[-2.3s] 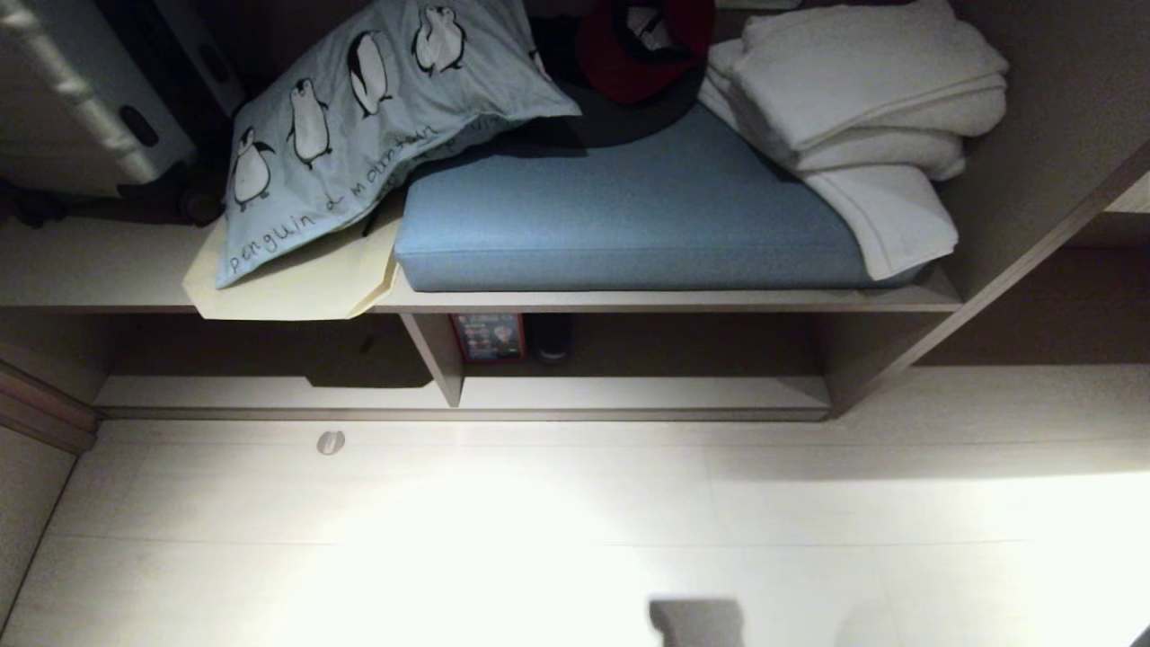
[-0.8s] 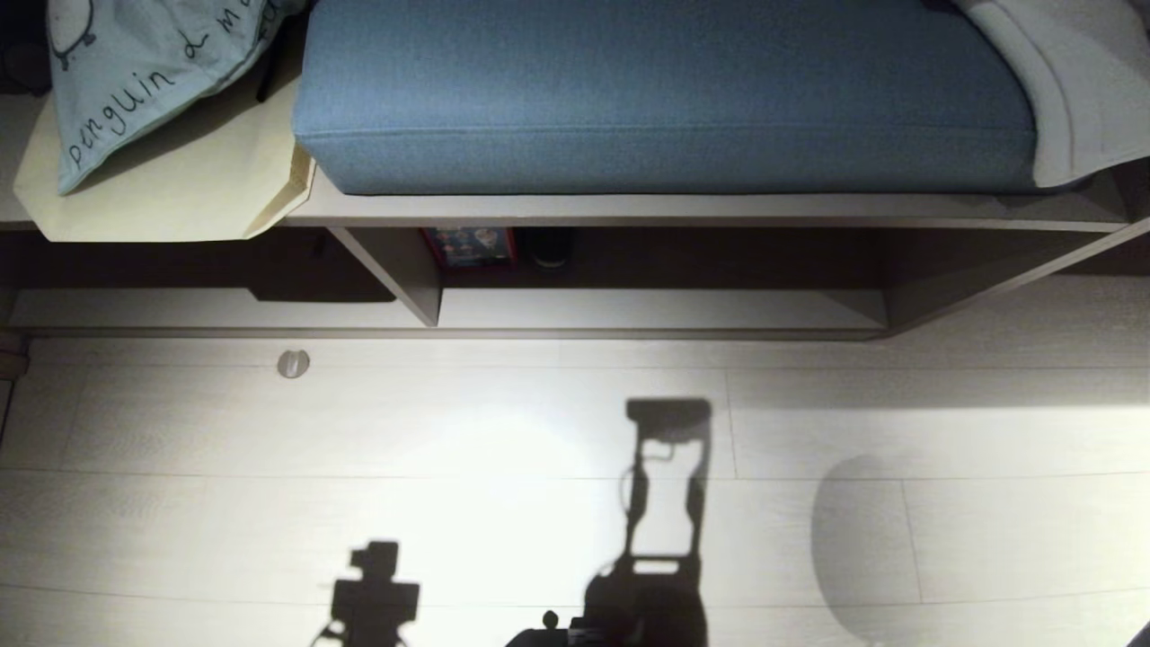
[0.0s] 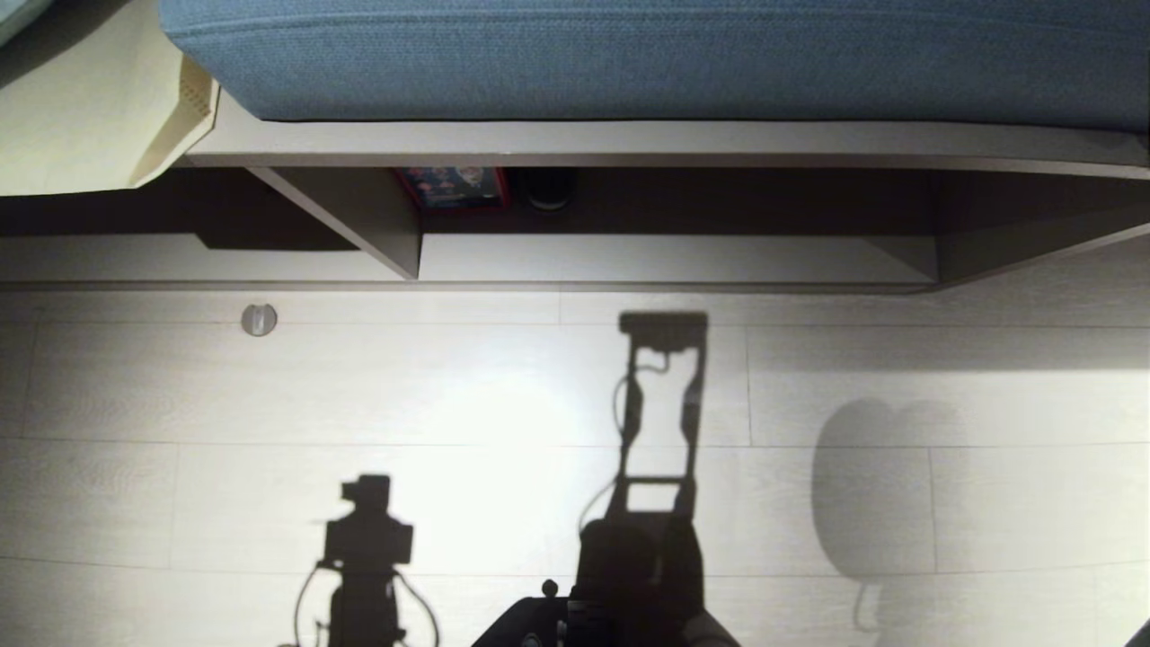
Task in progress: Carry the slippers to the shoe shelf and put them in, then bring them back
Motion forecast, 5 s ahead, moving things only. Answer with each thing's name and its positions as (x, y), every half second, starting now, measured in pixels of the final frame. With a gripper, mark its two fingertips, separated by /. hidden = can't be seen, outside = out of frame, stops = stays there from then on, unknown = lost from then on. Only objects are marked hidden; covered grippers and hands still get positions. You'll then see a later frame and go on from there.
robot's right gripper: outside outside outside outside outside outside outside outside outside (1135, 575)/(1140, 574) (1047, 524)/(1051, 523)

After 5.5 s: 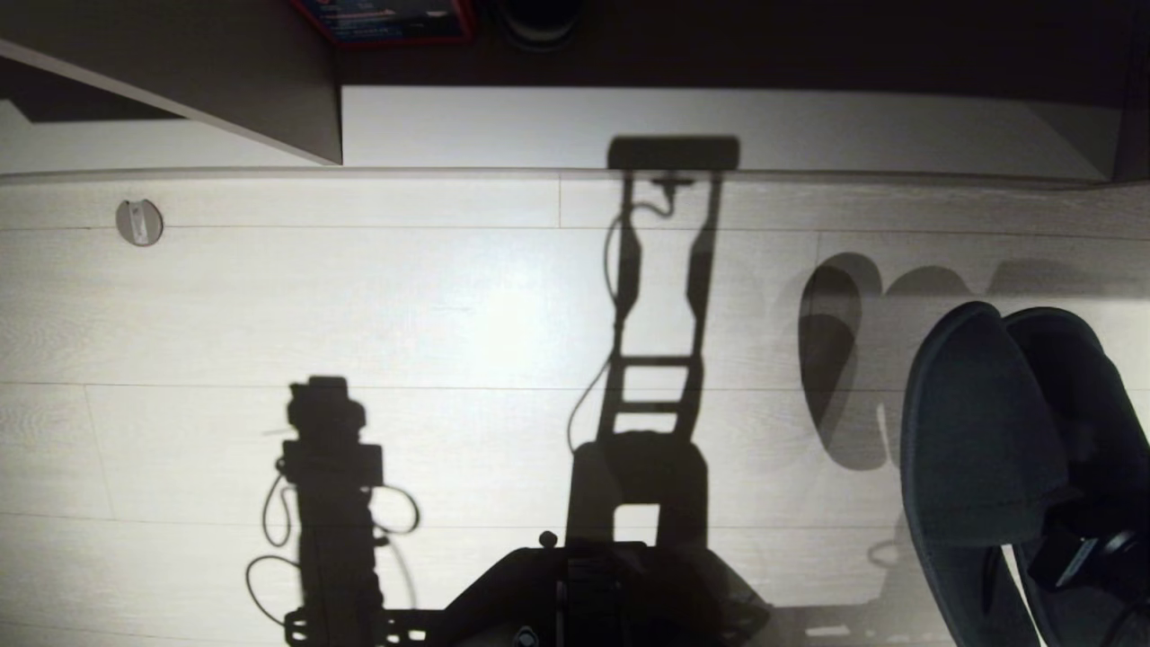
dark navy slipper: (981, 485) (961, 413) (941, 341) (927, 291) (920, 252) (924, 198) (927, 150) (927, 118) (927, 101) (938, 88) (938, 86)
dark navy slipper: (1082, 482) (1061, 408) (1040, 335) (1025, 285) (1015, 248) (1016, 194) (1019, 148) (1018, 118) (1017, 102) (1024, 90) (1024, 88)
robot's right gripper: (1001, 467)/(1005, 467) (966, 355)/(970, 354) (961, 309)/(965, 308) (957, 285)/(961, 284) (950, 246)/(954, 245) (959, 193)/(963, 193) (968, 142)/(973, 142) (965, 106)/(969, 105) (973, 86)/(977, 85) (994, 59)/(998, 60) (992, 55)/(1007, 56)

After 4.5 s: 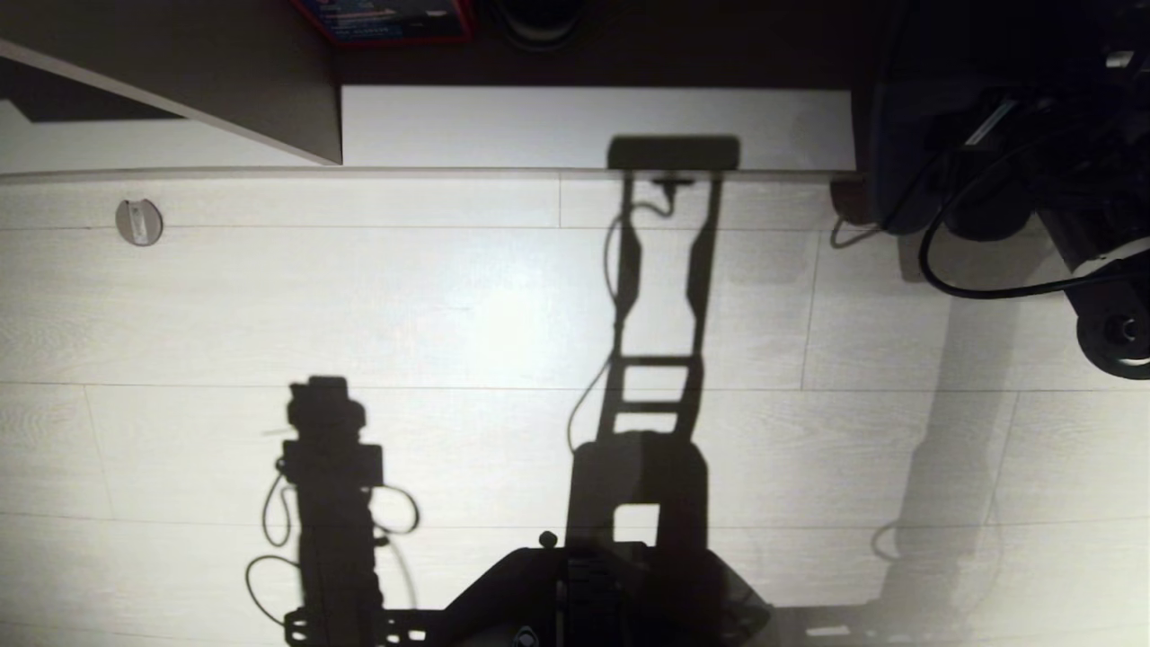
dark navy slipper: (938, 88) (938, 86) (913, 93) (896, 99) (890, 103) stops
dark navy slipper: (1024, 90) (1024, 88) (1024, 92) (1016, 100) (1010, 105) stops
robot's right gripper: (992, 62)/(996, 62) (995, 55)/(1005, 56) (963, 56)/(1033, 59) (937, 73)/(1031, 74) (908, 114)/(1011, 105) (924, 114)/(1037, 102) (949, 102)/(1070, 90) (964, 118)/(1094, 103) (988, 201)/(1128, 178) (1056, 290)/(1134, 277) (1134, 375)/(1138, 374)

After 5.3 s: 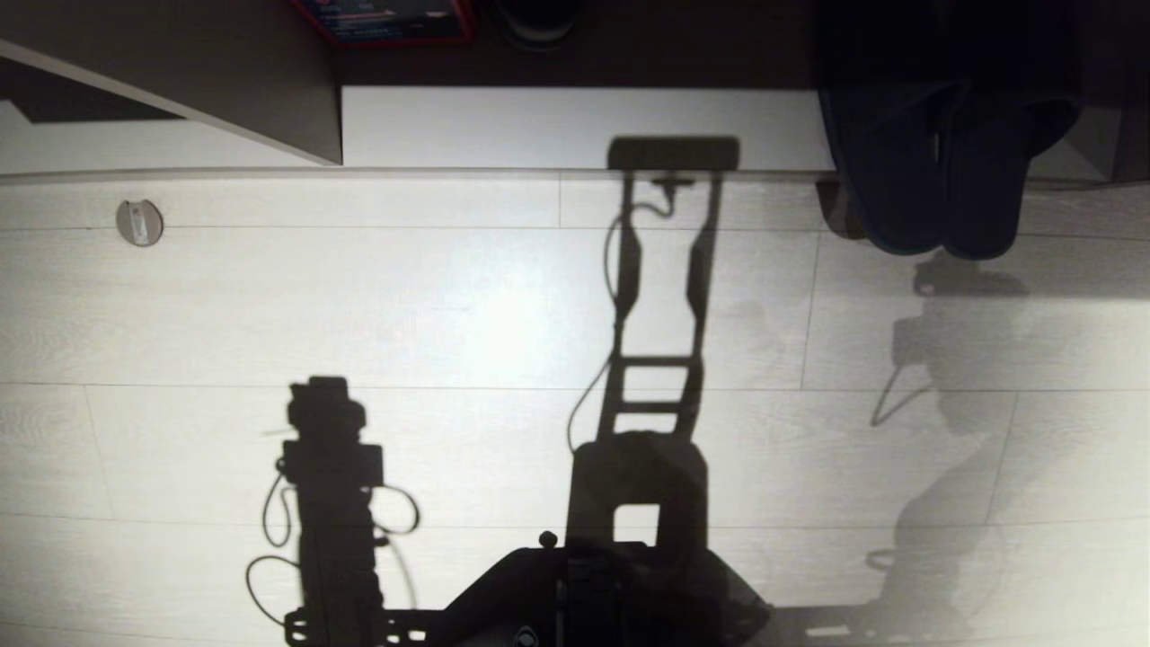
robot's right gripper: outside outside outside outside outside outside (1106, 431)/(1110, 431) (1050, 408)/(1108, 406) (1016, 367)/(1116, 366) (994, 327)/(1105, 328) (977, 288)/(1089, 290)

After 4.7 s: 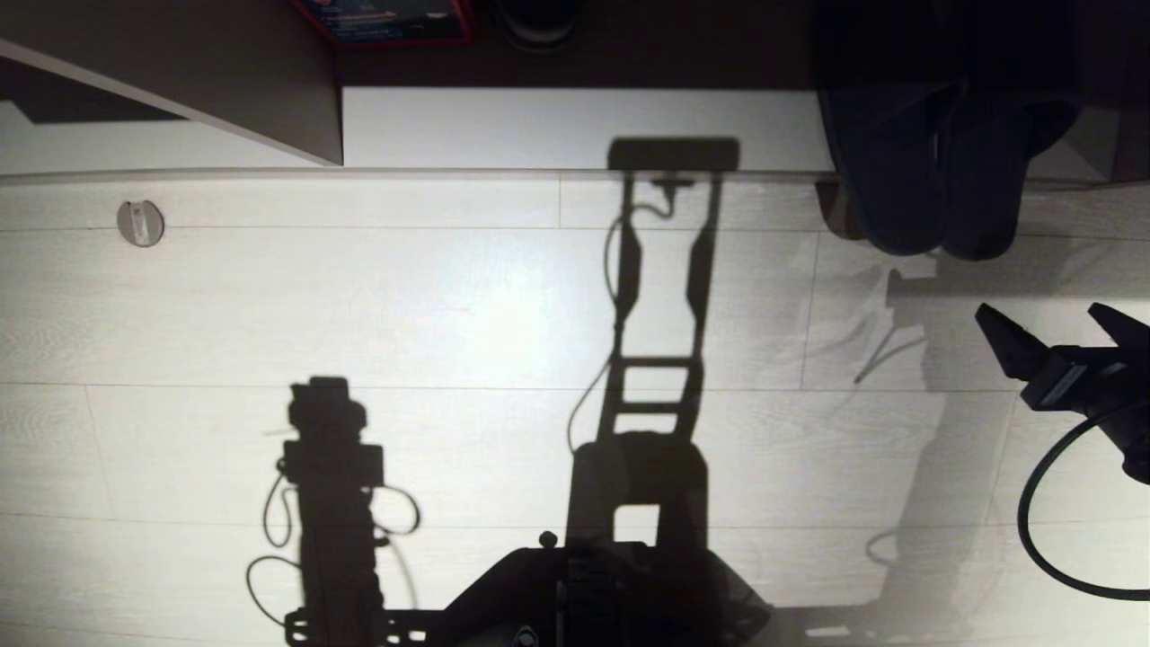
robot's right gripper: (987, 319)/(1099, 320) (975, 274)/(1086, 278) (968, 236)/(1075, 243) (952, 197)/(1054, 206) (938, 172)/(1037, 181) (942, 145)/(1043, 154) (939, 130)/(1039, 138) (937, 111)/(1037, 118) (913, 102)/(1011, 107) (909, 70)/(1009, 75) (906, 66)/(1006, 70)

